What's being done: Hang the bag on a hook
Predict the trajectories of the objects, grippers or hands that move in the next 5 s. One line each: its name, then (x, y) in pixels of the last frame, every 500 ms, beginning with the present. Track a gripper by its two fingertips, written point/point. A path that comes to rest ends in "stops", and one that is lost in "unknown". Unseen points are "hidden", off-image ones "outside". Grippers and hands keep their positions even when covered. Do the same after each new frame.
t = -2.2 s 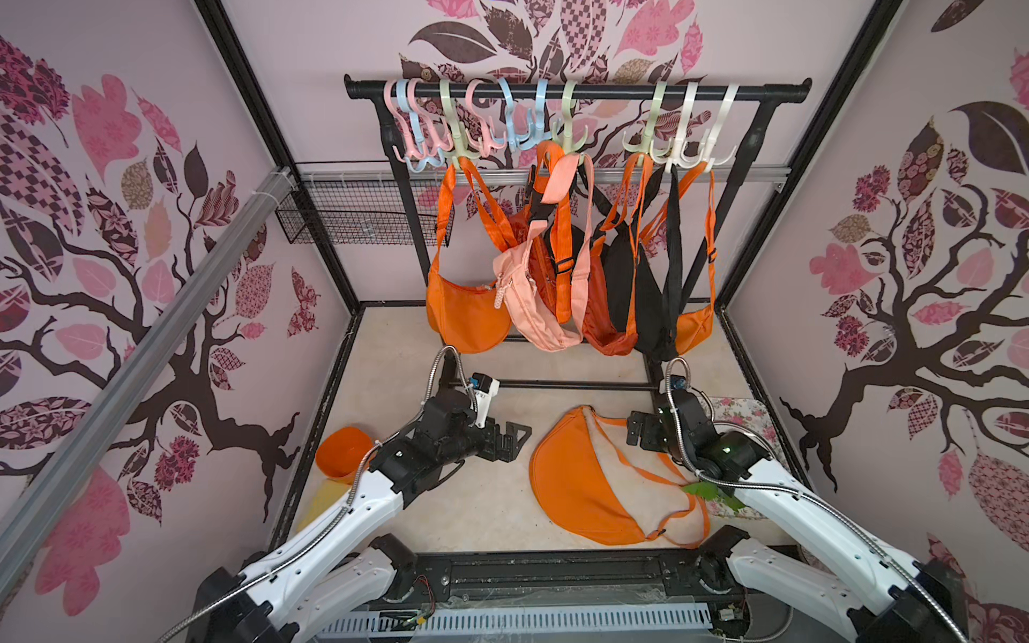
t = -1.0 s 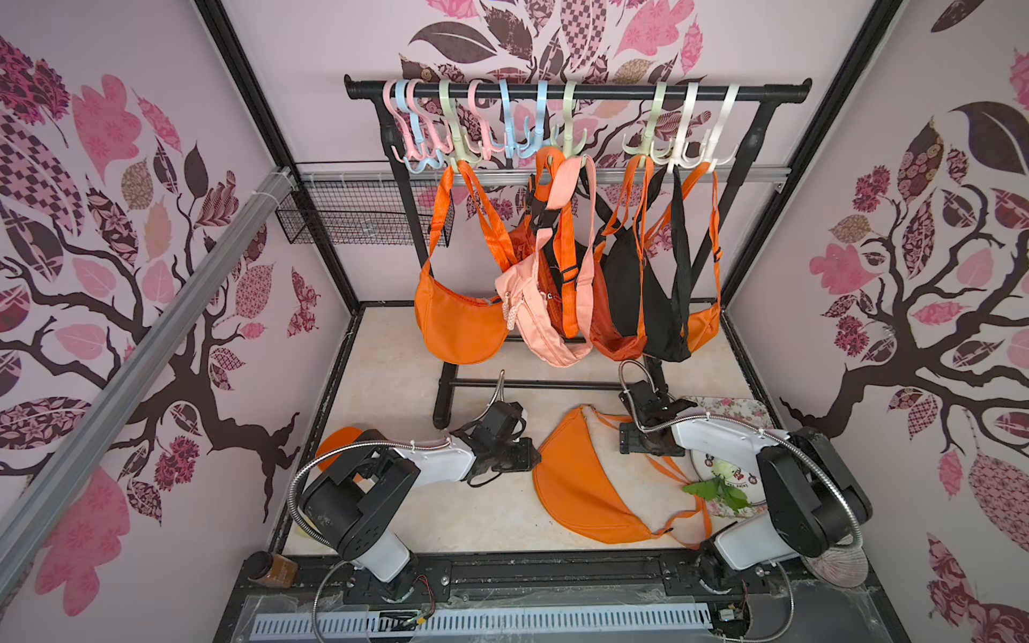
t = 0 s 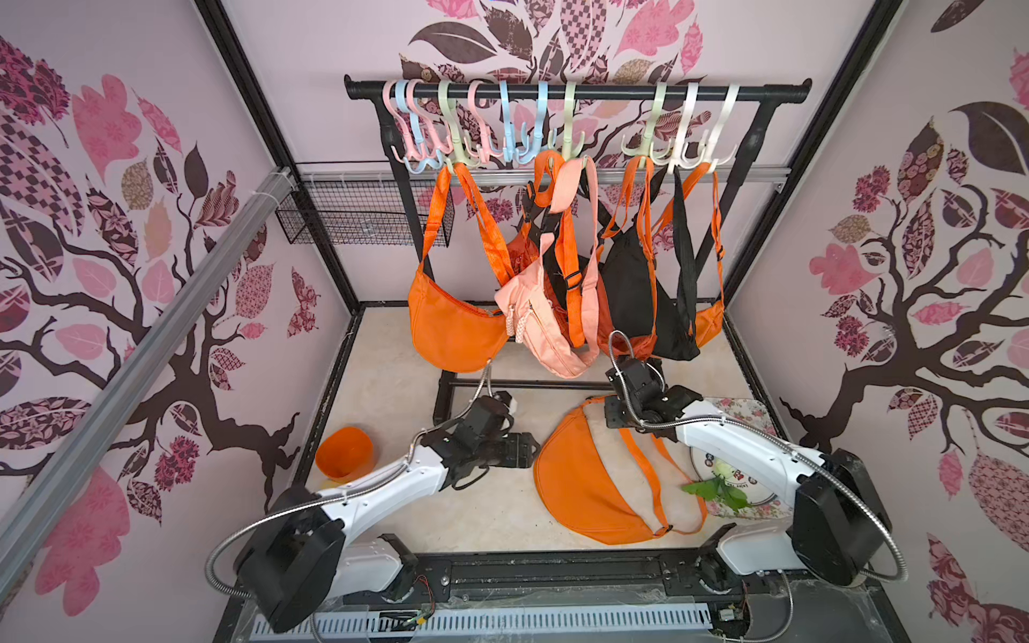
orange crescent shoulder bag: (597, 479) (597, 481) (542, 448) (537, 451) (535, 452) (532, 452) (668, 394) (650, 357) (616, 341) (630, 318) (630, 297)
left gripper: (537, 440)/(535, 461) (542, 460)/(540, 473) (489, 440)/(489, 452) (483, 440)/(483, 453) (480, 436)/(478, 450) (490, 410)/(484, 439) (581, 368)/(560, 395) (640, 329)/(616, 356) (618, 283)/(604, 307) (615, 246)/(608, 267) (623, 212)/(615, 233)
right gripper: (606, 405)/(609, 424) (625, 412)/(627, 432) (630, 407)/(630, 426) (607, 411)/(611, 431) (601, 417)/(607, 437) (593, 412)/(603, 432) (646, 307)/(643, 328) (670, 254)/(665, 274) (676, 219)/(672, 238) (686, 177)/(679, 195) (687, 151)/(680, 171)

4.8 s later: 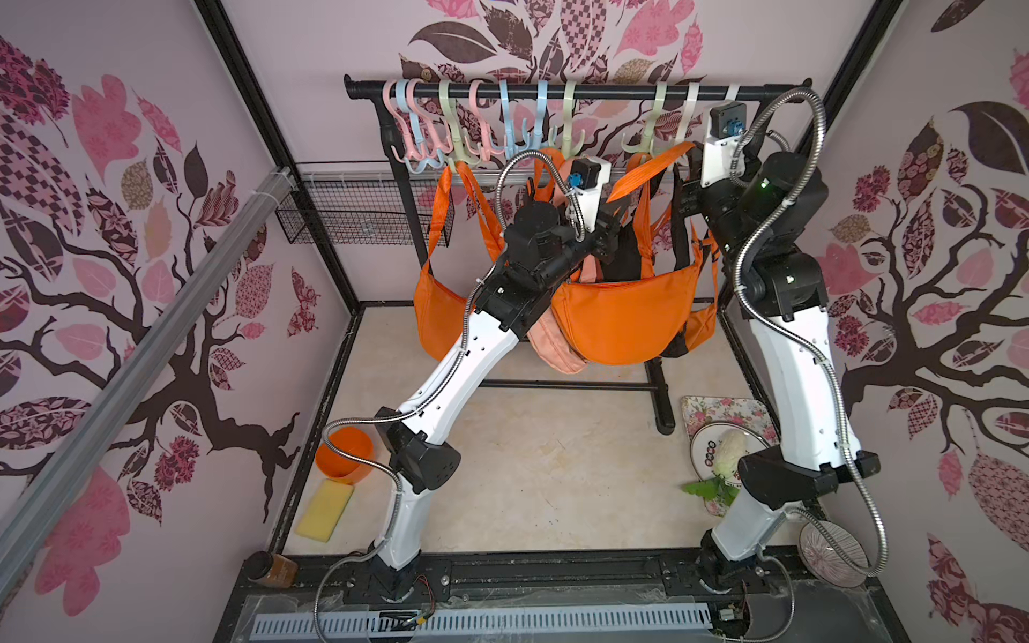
left gripper: (624, 214)/(616, 235) (622, 210)/(613, 230) (617, 209)/(608, 232) (614, 227)/(605, 254) (576, 290)/(566, 320) (484, 375)/(471, 409) (428, 394)/(380, 419) (421, 386)/(386, 395) (429, 381)/(403, 385) stops
right gripper: (691, 148)/(685, 167) (679, 155)/(673, 177) (678, 178)/(674, 204) (694, 219)/(693, 251) (688, 282)/(685, 315) (660, 373)/(651, 400) (663, 380)/(656, 406) stops

